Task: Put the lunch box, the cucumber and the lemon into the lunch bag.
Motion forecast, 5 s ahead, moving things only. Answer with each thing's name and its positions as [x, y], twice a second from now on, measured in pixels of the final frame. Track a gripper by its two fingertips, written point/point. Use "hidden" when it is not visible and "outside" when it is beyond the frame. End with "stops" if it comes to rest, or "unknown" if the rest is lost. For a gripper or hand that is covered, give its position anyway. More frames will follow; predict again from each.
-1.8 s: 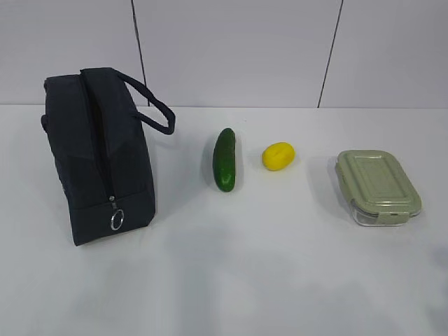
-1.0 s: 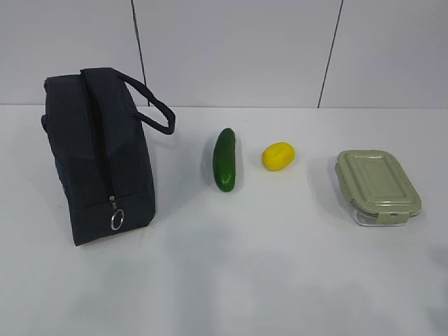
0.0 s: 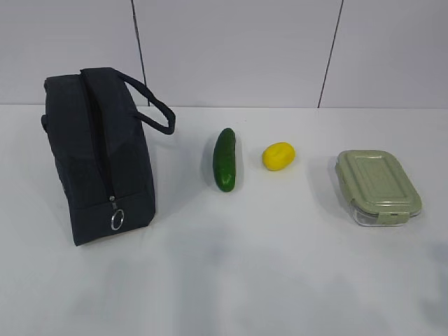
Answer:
green-lidded lunch box: [378, 188] [378, 188] [378, 188] [378, 188] [378, 188] [378, 188] [378, 188] [378, 188] [370, 185] [363, 184] [373, 186]
dark navy lunch bag: [102, 155] [102, 155] [102, 155] [102, 155] [102, 155] [102, 155] [102, 155] [102, 155] [94, 157] [85, 158] [95, 156]
robot's right gripper: outside outside outside [394, 92]/[434, 117] [370, 85]/[402, 107] [369, 99]/[392, 120] [413, 104]/[424, 123] [412, 136]/[423, 149] [410, 147]/[421, 162] [406, 146]/[415, 161] [407, 142]/[415, 158]

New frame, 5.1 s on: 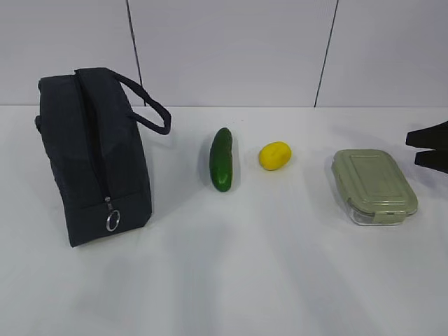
robot's right gripper: [407, 141]/[415, 157] [407, 145]/[415, 160] [407, 156]/[421, 173] [407, 162]/[421, 179] [408, 159]/[419, 174] [418, 165]/[427, 180] [419, 158]/[428, 173] [420, 153]/[428, 169] [405, 156]/[416, 174] [393, 166]/[404, 181] [389, 172]/[400, 189]

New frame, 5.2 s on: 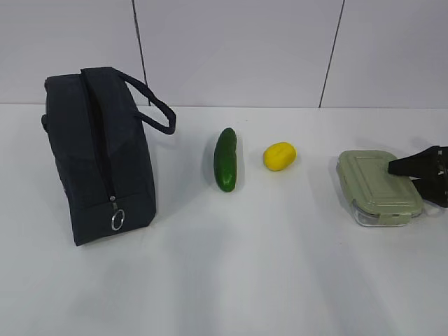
green-lidded lunch box: [379, 188] [371, 188] [367, 188] [367, 188] [367, 187] [366, 185] [370, 178] [373, 169] [382, 146] [390, 126] [390, 126]
robot's right gripper: [389, 170]/[399, 186] [375, 170]/[385, 185] [376, 173]/[383, 184] [376, 173]/[383, 184] [376, 173]/[383, 183] [376, 171]/[383, 183] [379, 166]/[386, 178] [383, 153]/[390, 167] [394, 124]/[401, 139] [400, 106]/[407, 123] [400, 106]/[407, 122]

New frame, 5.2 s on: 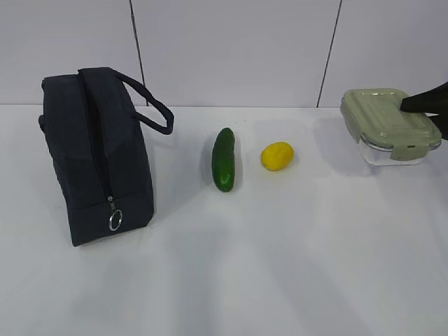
green-lidded lunch box: [390, 126] [390, 125] [391, 123] [391, 121] [391, 121] [391, 121] [391, 121] [391, 121] [370, 115] [344, 103] [308, 89]
dark navy lunch bag: [101, 155] [101, 155] [101, 155] [101, 155] [101, 155] [101, 155] [101, 155] [103, 158] [102, 166] [112, 167] [123, 165]
robot's left gripper: outside outside outside outside/[8, 86] [19, 100]/[44, 70] [40, 117]/[62, 90] [58, 110]/[68, 98] [72, 115]/[73, 114] [71, 122]/[71, 122] [90, 119]/[91, 119] [103, 116]/[104, 116]
robot's right gripper: [400, 106]/[407, 122] [400, 106]/[407, 122] [400, 103]/[407, 120] [400, 101]/[407, 118] [400, 101]/[407, 118] [400, 101]/[407, 118] [400, 101]/[407, 118] [400, 101]/[407, 118] [382, 98]/[389, 116] [356, 83]/[362, 103] [316, 68]/[321, 90]

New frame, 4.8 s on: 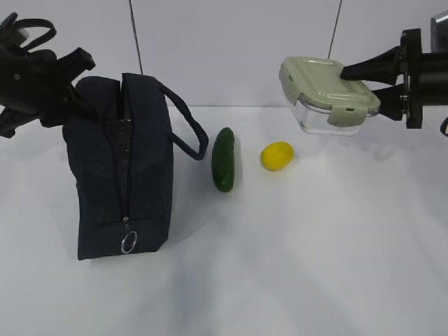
green-lidded lunch box: [328, 95] [265, 76] [207, 76] [179, 81] [173, 92] [167, 104] [161, 115] [166, 122] [152, 142] [155, 158] [137, 161]
dark navy lunch bag: [122, 165] [126, 164] [125, 164] [125, 165] [121, 167] [117, 169] [112, 171] [143, 156] [145, 152] [149, 149] [134, 155]
robot's left gripper: [100, 116]/[100, 116] [104, 115]/[104, 115] [103, 116]/[103, 116] [101, 115]/[102, 115] [101, 113]/[101, 113] [101, 111]/[101, 111] [114, 106]/[114, 106] [138, 93]/[138, 93] [140, 90]/[140, 89] [136, 87]/[136, 86] [108, 99]/[108, 99]
robot's right gripper: [335, 75]/[340, 97] [275, 56]/[280, 80] [213, 48]/[226, 67] [186, 54]/[203, 71] [166, 63]/[186, 78] [152, 68]/[174, 78] [161, 93]/[183, 98] [161, 100]/[183, 104] [139, 125]/[162, 129] [126, 105]/[154, 113] [125, 66]/[153, 77]

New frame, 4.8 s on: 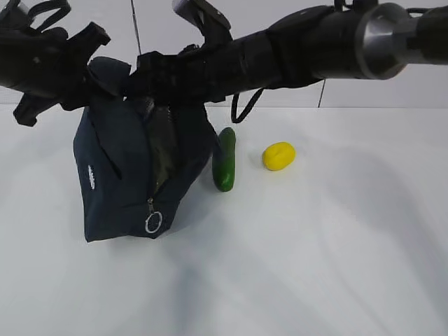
green-lidded lunch box: [142, 158] [126, 169] [122, 171] [121, 171] [119, 171] [119, 171] [121, 171] stops
dark navy lunch bag: [139, 154] [125, 159] [120, 159] [119, 159] [115, 160] [115, 160] [118, 159] stops
robot's left gripper: [116, 95]/[117, 95] [100, 109]/[100, 109] [91, 116]/[91, 116] [92, 113]/[92, 113] [89, 110]/[89, 110] [89, 110]/[89, 110] [89, 108]/[89, 107] [90, 107]/[90, 107] [90, 106]/[91, 106] stops
robot's right gripper: [121, 91]/[149, 99] [154, 34]/[178, 51] [234, 83]/[253, 96] [286, 117]/[313, 114] [249, 118]/[276, 129] [226, 125]/[252, 134] [223, 137]/[247, 144] [217, 144]/[244, 150] [216, 148]/[243, 153] [209, 147]/[236, 152] [211, 155]/[237, 160]

